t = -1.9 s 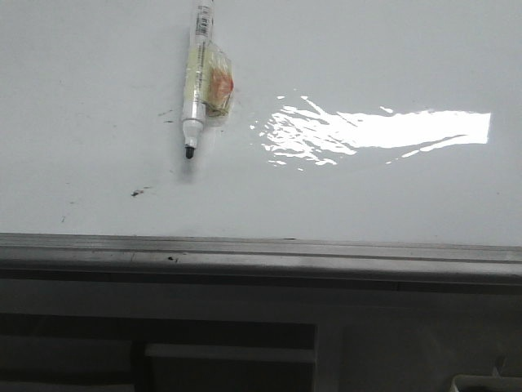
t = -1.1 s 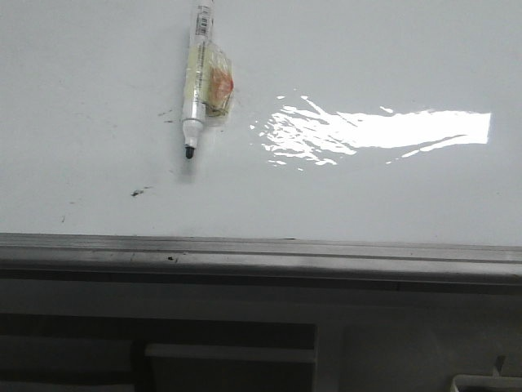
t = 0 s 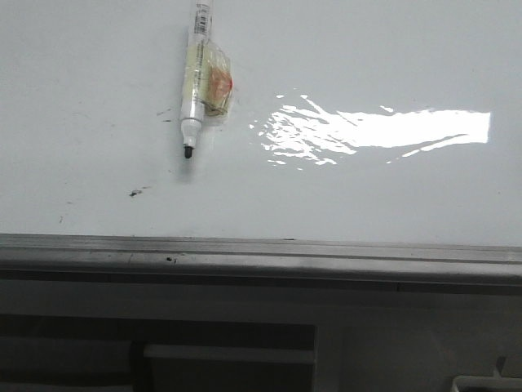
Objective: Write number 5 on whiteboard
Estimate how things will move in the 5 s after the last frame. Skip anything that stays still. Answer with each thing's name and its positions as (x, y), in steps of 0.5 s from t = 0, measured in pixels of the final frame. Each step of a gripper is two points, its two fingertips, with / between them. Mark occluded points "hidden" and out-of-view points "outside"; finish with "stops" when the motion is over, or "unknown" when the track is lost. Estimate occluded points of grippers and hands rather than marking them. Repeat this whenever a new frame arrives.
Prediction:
white marker with taped red magnet: (201, 77) (201, 77) (201, 77) (202, 77) (260, 103) (310, 135) (315, 133) (310, 113) (349, 3) (376, 9) (389, 33)
left gripper: outside outside outside (202, 110)/(158, 113) (227, 174)/(207, 146) (250, 216)/(241, 166) (265, 198)/(248, 150) (277, 155)/(243, 116) outside outside outside
right gripper: outside outside outside outside outside (347, 127)/(347, 90) (331, 118)/(332, 84) (304, 102)/(307, 74) (343, 0)/(338, 0) (374, 6)/(370, 0) (382, 31)/(378, 13)

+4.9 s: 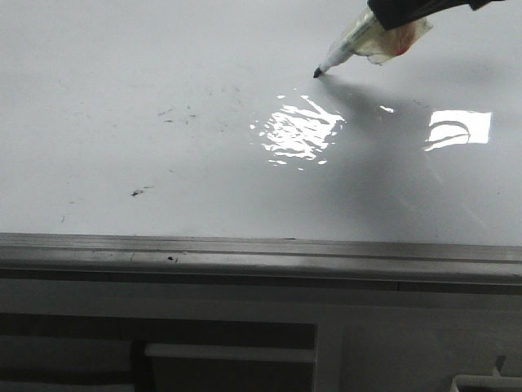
white marker with taped red magnet: (387, 21) (396, 78) (406, 136) (397, 129) (361, 28) (371, 19) (368, 47) (384, 47) (414, 40) (435, 15) hidden
right gripper: (380, 20)/(377, 2) (388, 77)/(383, 58) (395, 135)/(389, 115) (387, 128)/(382, 111) (355, 25)/(352, 19) (363, 14)/(360, 0) (358, 44)/(355, 25) (373, 44)/(370, 23) (402, 37)/(398, 17) outside outside

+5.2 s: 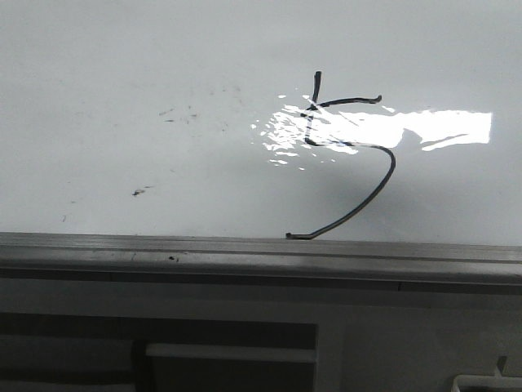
white marker with taped red magnet: hidden hidden (272, 113) (268, 100) (264, 83) (234, 77) (206, 83) (202, 89) (201, 94) stops
left gripper: outside outside (243, 185)/(220, 135) (248, 176)/(220, 133) (254, 165)/(220, 131) (241, 142)/(204, 127) (225, 129)/(188, 131) (233, 131)/(192, 138) (251, 98)/(165, 124) outside outside
right gripper: outside outside (246, 117)/(241, 83) (257, 100)/(247, 65) (271, 78)/(254, 42) outside outside outside outside outside outside

